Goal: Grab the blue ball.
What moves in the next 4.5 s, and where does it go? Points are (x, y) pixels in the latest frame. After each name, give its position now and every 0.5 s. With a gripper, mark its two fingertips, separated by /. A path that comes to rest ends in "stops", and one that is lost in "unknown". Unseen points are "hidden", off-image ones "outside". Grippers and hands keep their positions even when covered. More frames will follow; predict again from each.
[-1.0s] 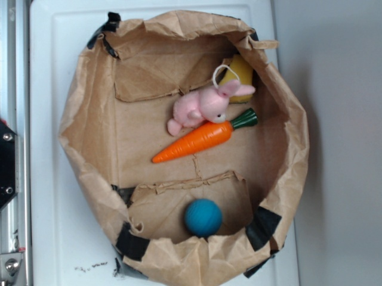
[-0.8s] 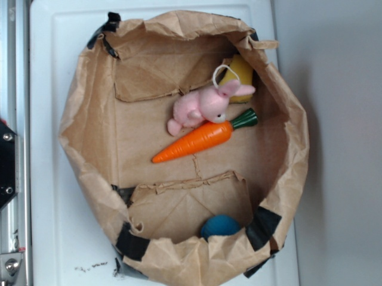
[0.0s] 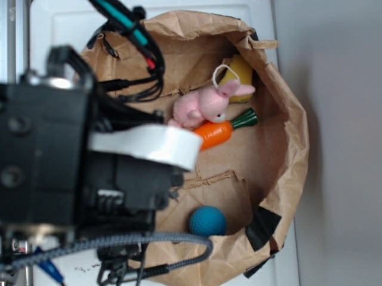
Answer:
blue ball: (208, 224) (205, 219) (205, 218) (205, 218) (205, 218) (205, 218) (204, 220) (207, 219) (207, 220) (212, 195)
robot's right gripper: (118, 155)/(128, 238) (119, 155)/(129, 238) (138, 134)/(155, 205) (157, 130)/(175, 190) (168, 148)/(177, 208) (173, 156)/(175, 216) (204, 187)/(188, 243) (219, 196)/(203, 249) (215, 205)/(200, 243) (213, 186)/(205, 214)

